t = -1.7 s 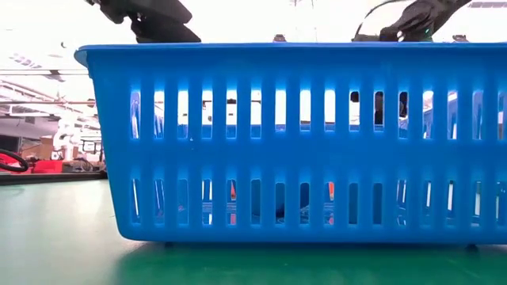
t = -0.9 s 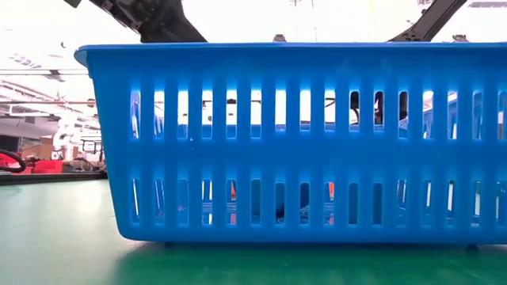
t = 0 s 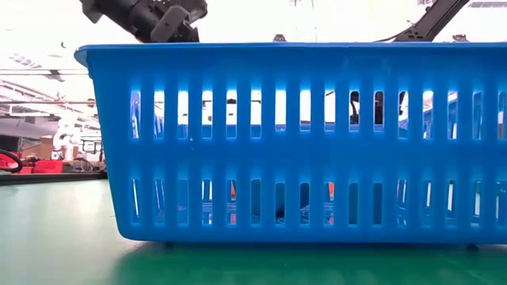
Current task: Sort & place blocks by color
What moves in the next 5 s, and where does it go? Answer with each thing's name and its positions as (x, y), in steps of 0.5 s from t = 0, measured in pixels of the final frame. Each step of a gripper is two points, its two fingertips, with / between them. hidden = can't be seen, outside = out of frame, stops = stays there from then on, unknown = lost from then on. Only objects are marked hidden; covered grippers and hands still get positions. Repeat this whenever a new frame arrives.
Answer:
dark block: hidden hidden hidden hidden (380, 84) (428, 7) (493, 2) hidden hidden hidden hidden
left gripper: (215, 78)/(214, 89) (215, 79)/(214, 90) (215, 79)/(214, 90) (215, 79)/(214, 90) (215, 79)/(214, 90) (215, 82)/(212, 92) (214, 85)/(210, 96) (211, 93)/(207, 103) stops
right gripper: (353, 178)/(384, 176) (358, 184)/(383, 180) (363, 179)/(379, 176) (364, 157)/(380, 156) (372, 82)/(385, 92) (431, 2)/(427, 27) (499, 0)/(497, 8) outside outside (430, 119)/(452, 118) (438, 155)/(463, 152)

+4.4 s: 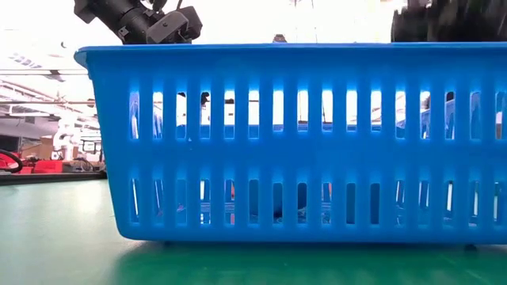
blue block: hidden hidden hidden hidden hidden (288, 38) (250, 29) (236, 31) (237, 30) (228, 34) (216, 41)
left gripper: (210, 94)/(206, 104) (210, 94)/(206, 104) (210, 94)/(206, 104) (214, 81)/(209, 92) (224, 39)/(218, 58) (250, 10)/(245, 35) (258, 14)/(251, 34) (253, 16)/(247, 33) (250, 17)/(243, 29) (245, 13)/(239, 35) (240, 8)/(235, 45)
right gripper: (428, 107)/(448, 107) (435, 151)/(462, 148) (445, 159)/(462, 156) (430, 142)/(439, 142) (366, 80)/(374, 89) (286, 43)/(292, 51) (246, 35)/(253, 40) (237, 29)/(248, 31) (244, 18)/(262, 16) (297, 10)/(316, 11) (366, 2)/(386, 10)

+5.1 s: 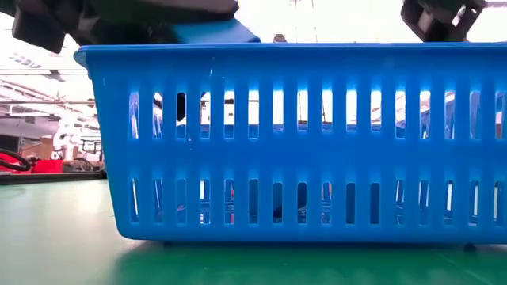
left gripper: (238, 6)/(234, 48) (236, 33)/(230, 82) (236, 40)/(222, 59) (201, 73)/(188, 86) (177, 111)/(165, 117) (198, 153)/(183, 152) (202, 156)/(186, 155) (180, 125)/(166, 127) (82, 63)/(82, 81) outside outside
right gripper: (384, 0)/(404, 9) (332, 8)/(394, 25) (314, 21)/(372, 25) (313, 57)/(347, 66) (315, 92)/(332, 104) (323, 110)/(346, 120) (319, 110)/(342, 120) (302, 116)/(322, 124) (276, 114)/(293, 121) (269, 112)/(289, 119) (272, 113)/(296, 119)

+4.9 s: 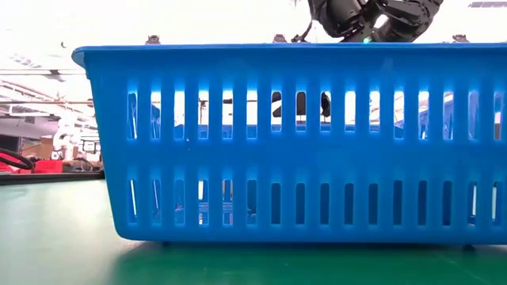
left gripper: outside outside outside outside (147, 99)/(135, 107) (149, 98)/(137, 105) (149, 97)/(137, 105) (150, 95)/(138, 104) (154, 91)/(143, 101) (161, 88)/(151, 101) (168, 85)/(158, 100)
right gripper: (272, 113)/(296, 119) (272, 113)/(296, 119) (274, 117)/(298, 122) (263, 124)/(286, 128) (231, 135)/(253, 139) (228, 161)/(250, 162) (237, 173)/(254, 173) (244, 170)/(255, 170) (244, 149)/(255, 150) (301, 91)/(311, 101) (358, 33)/(366, 52)

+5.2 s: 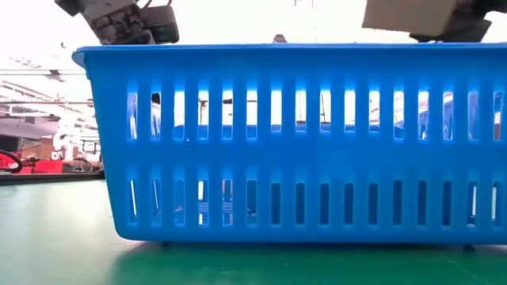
left gripper: (168, 87)/(158, 101) (151, 63)/(140, 75) (136, 45)/(125, 55) (128, 39)/(119, 51) (128, 39)/(119, 51) (127, 38)/(121, 50) (126, 35)/(126, 47) (134, 42)/(133, 55) (145, 52)/(140, 64) (146, 54)/(141, 66) (149, 79)/(143, 87)
right gripper: (412, 0)/(410, 35) outside outside outside outside outside outside outside (467, 15)/(478, 38) (441, 17)/(444, 44) (397, 41)/(406, 54)

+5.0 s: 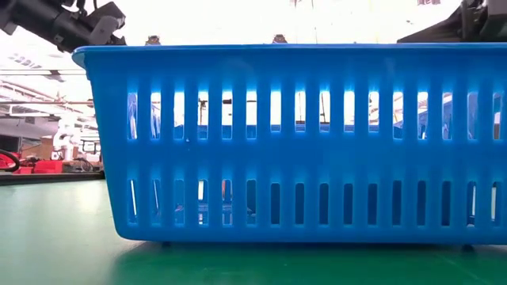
left gripper: (149, 79)/(143, 87) (147, 115)/(141, 119) (151, 149)/(144, 150) stops
right gripper: (397, 41)/(406, 54) (399, 40)/(407, 52) (432, 57)/(437, 67) (425, 76)/(430, 84) (418, 95)/(424, 101) stops

